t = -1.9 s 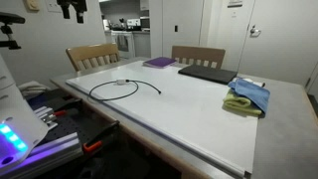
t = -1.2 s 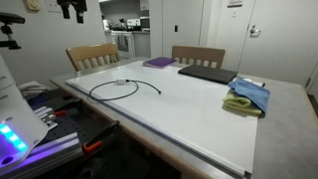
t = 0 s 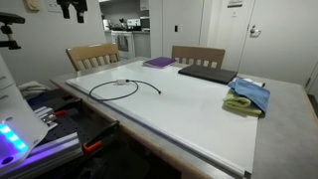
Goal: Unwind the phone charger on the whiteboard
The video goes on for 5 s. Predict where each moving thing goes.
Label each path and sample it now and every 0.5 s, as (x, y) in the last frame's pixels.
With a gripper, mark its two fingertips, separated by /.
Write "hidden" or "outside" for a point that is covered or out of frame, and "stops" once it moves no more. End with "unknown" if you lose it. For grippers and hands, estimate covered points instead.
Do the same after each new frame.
gripper: (82, 22)/(69, 18) (91, 23)/(74, 18) (102, 29)/(82, 25) (109, 31)/(88, 28) (112, 31)/(91, 30) (125, 39)/(105, 41) (139, 53)/(120, 55) (138, 51)/(119, 53) (150, 48)/(133, 53) (160, 55)/(144, 61) (162, 71)/(147, 78)

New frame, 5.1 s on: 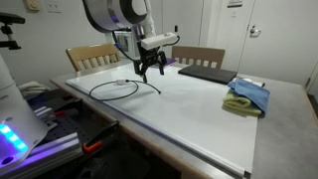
white phone charger with black cable: (121, 88) (121, 88) (121, 88) (121, 88) (121, 88) (119, 86) (117, 85) (116, 85) (114, 85) (111, 85) (111, 85)
gripper: (161, 73)/(146, 80) (160, 87)/(146, 94) (163, 89)/(148, 96) (162, 89)/(148, 96) (158, 93)/(151, 94) (161, 84)/(160, 84) (149, 69)/(148, 69) (148, 66)/(148, 66) (140, 66)/(140, 67) (134, 65)/(134, 65) (132, 63)/(132, 64)

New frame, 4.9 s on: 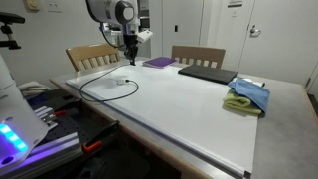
gripper: (133, 64)/(132, 64) (125, 62)/(124, 63) (116, 63)/(116, 63) (116, 63)/(116, 63) (105, 62)/(106, 63) (99, 62)/(101, 63) (107, 56)/(113, 61) (113, 50)/(119, 55) (114, 48)/(117, 51) (112, 49)/(115, 52) (114, 51)/(116, 53)

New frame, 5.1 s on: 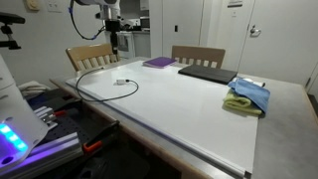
gripper: (114, 52)/(116, 54) (114, 56)/(111, 57) (114, 60)/(108, 64) (113, 64)/(108, 71) (112, 67)/(108, 75) (114, 75)/(112, 82) (115, 71)/(113, 78) (120, 72)/(118, 79) (118, 78)/(115, 84) (118, 80)/(116, 86) (119, 81)/(117, 86)

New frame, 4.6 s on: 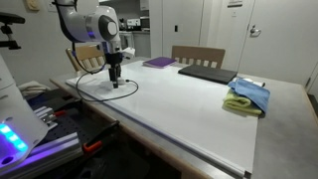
white phone charger with black cable: (107, 86) (109, 86) (111, 86) (113, 86) (115, 89) (118, 91) (119, 92) (121, 92) (128, 93) (135, 94) (137, 95)
gripper: (119, 80)/(116, 87) (120, 82)/(118, 86) (130, 80)/(128, 83) (132, 80)/(129, 83) (140, 84)/(134, 86) (154, 88)/(144, 90) (156, 87)/(147, 89) (160, 88)/(150, 89) (175, 92)/(164, 92) (190, 99)/(179, 97) (190, 99)/(179, 97)

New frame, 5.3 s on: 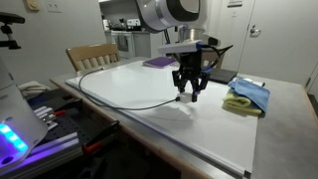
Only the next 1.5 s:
white phone charger with black cable: (138, 96) (143, 99) (147, 102) (149, 104)
gripper: (193, 101)/(182, 99) (204, 111)/(193, 107) (208, 115)/(199, 110) (214, 111)/(199, 106)

